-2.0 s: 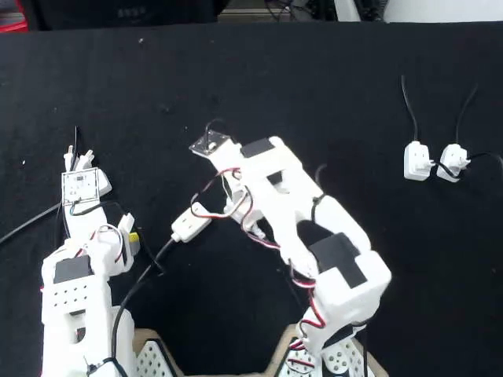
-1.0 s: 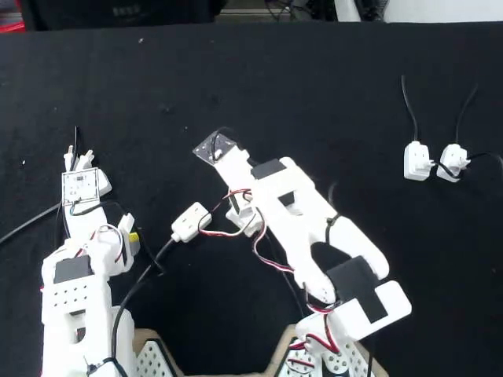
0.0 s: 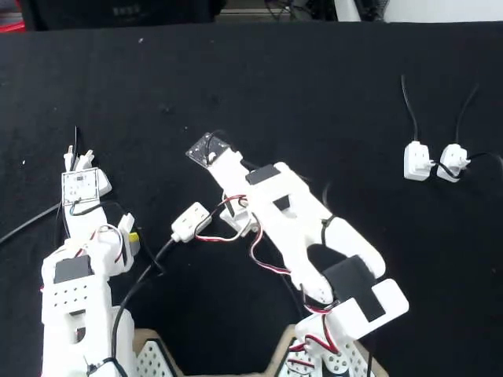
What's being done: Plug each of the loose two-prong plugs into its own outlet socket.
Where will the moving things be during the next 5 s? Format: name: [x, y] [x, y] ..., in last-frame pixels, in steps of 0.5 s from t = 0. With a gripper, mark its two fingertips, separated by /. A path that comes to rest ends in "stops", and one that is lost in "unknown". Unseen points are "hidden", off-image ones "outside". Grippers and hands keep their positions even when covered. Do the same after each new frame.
white two-prong plug with black cord: [251, 225] hidden hidden hidden hidden hidden hidden [204, 209] [202, 210] [199, 209] [197, 208]
left gripper: [91, 225]/[129, 216] [88, 207]/[122, 198] [98, 198]/[133, 190] [118, 196]/[154, 187] [131, 195]/[169, 187] [133, 197]/[173, 189] [129, 200]/[170, 193] [109, 213]/[147, 209] [102, 219]/[140, 217] stops
right gripper: [244, 226]/[255, 218] [233, 221]/[244, 213] [222, 219]/[232, 210] [210, 217]/[219, 209] [202, 219]/[211, 210] [199, 221]/[208, 212] [197, 219]/[207, 210] [198, 215]/[208, 207] [196, 215]/[206, 206] [194, 214]/[205, 205] [192, 214]/[202, 205]

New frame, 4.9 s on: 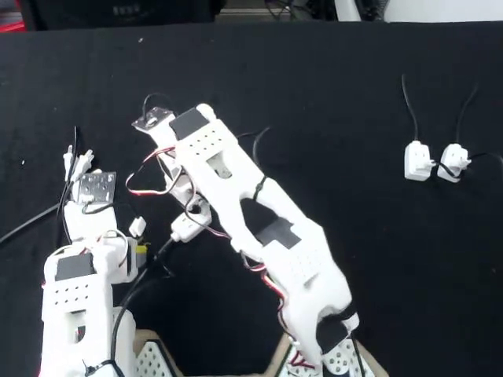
white outlet socket with black cord: [191, 222] [190, 222] [189, 221] [189, 221] [177, 232] [191, 224] [205, 216] [211, 216] [215, 231] [219, 238] [219, 239]
white two-prong plug with black cord: [197, 208] [196, 208] [193, 207] [193, 207] [180, 219] [196, 212] [213, 204] [220, 204] hidden hidden hidden
left gripper: [103, 221]/[141, 218] [103, 221]/[141, 219] [91, 225]/[128, 218] [86, 225]/[123, 218] [75, 231]/[109, 219] [72, 230]/[108, 214] [70, 230]/[106, 209] [68, 229]/[104, 211] [68, 229]/[103, 216] stops
right gripper: [193, 214]/[203, 205] [190, 214]/[201, 205] [186, 218]/[202, 204] [185, 220]/[203, 204] [171, 229]/[192, 215] [186, 223]/[206, 209] [202, 217]/[220, 203] [209, 216]/[226, 202] [213, 229]/[230, 213] [216, 233]/[238, 218] [214, 235]/[241, 221]

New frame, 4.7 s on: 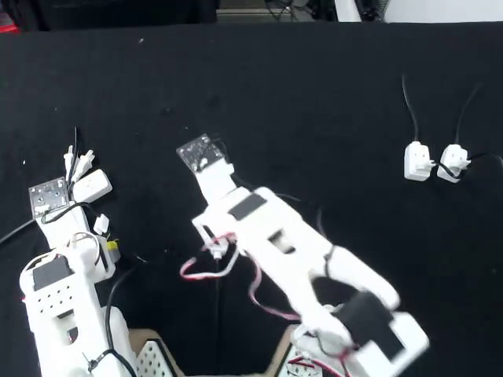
white outlet socket with black cord: [219, 238] [218, 239] [221, 237] [235, 219] [249, 198] [249, 198] [249, 198] [226, 210] [222, 212] stops
right gripper: [215, 231]/[241, 218] [214, 237]/[241, 224] [215, 238]/[244, 225] [231, 216]/[260, 205] [247, 194]/[277, 185] [264, 202]/[281, 180] [268, 204]/[274, 178] [246, 215]/[242, 191] [240, 216]/[233, 193] [241, 214]/[226, 195] [239, 214]/[220, 198]

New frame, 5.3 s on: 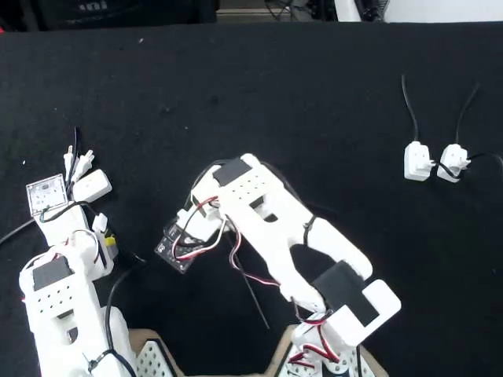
white outlet socket with black cord: [222, 212] [222, 212] [213, 215] [211, 216] [216, 198] [250, 170] [268, 173] [270, 183] [272, 177] [274, 168] [276, 159]
white two-prong plug with black cord: hidden hidden [233, 208] [233, 208] [239, 193] [270, 181] [283, 191] [284, 203] [286, 200] [290, 192] [293, 185]
right gripper: [235, 215]/[216, 200] [238, 214]/[223, 198] [229, 218]/[219, 200] [226, 219]/[221, 201] [230, 203]/[234, 185] [258, 179]/[273, 169] [275, 179]/[293, 173] [272, 164]/[291, 150] [272, 162]/[291, 145] [275, 165]/[292, 146] [277, 167]/[293, 148]

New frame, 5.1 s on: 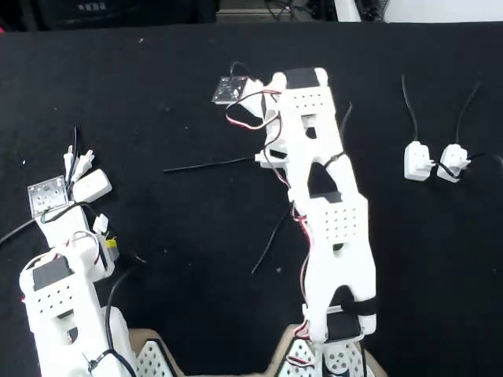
white outlet socket with black cord: [276, 158] [276, 158] [276, 160] [278, 167] [305, 172] [321, 179] [320, 175] [323, 172] [326, 172] [332, 171] [331, 171]
white two-prong plug with black cord: [293, 184] [293, 184] [290, 186] [284, 191] [299, 198] [308, 208] [312, 208] [316, 206] [318, 204] [325, 203] [325, 203]
right gripper: [277, 167]/[293, 148] [279, 163]/[293, 144] [278, 170]/[294, 152] [276, 174]/[292, 159] [305, 179]/[321, 166] [320, 187]/[337, 177] [319, 185]/[337, 176] [322, 182]/[339, 173] [325, 182]/[342, 173] [331, 181]/[350, 172] [327, 174]/[351, 165]

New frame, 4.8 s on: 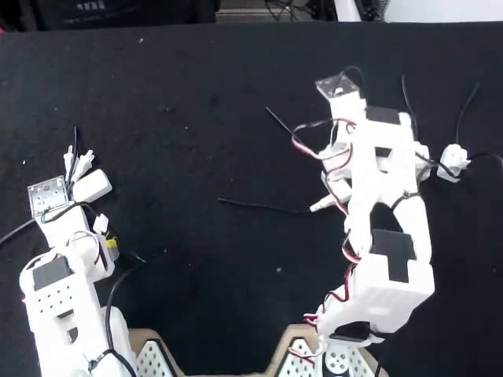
white outlet socket with black cord: [332, 171] [328, 171] [338, 169] [349, 164] [353, 166] [355, 166] [355, 166] [355, 166] [355, 166] hidden hidden
white two-prong plug with black cord: [325, 203] [325, 203] [341, 188] [351, 176] [360, 165] [366, 162] [368, 162] hidden [368, 162] hidden hidden
right gripper: [332, 171]/[355, 163] [319, 178]/[345, 168] [333, 177]/[356, 169] [346, 174]/[368, 167] [354, 161]/[377, 159] [362, 137]/[387, 138] [378, 75]/[406, 79] [336, 45]/[370, 44] [282, 109]/[312, 101] [301, 148]/[328, 142] [323, 164]/[349, 161]

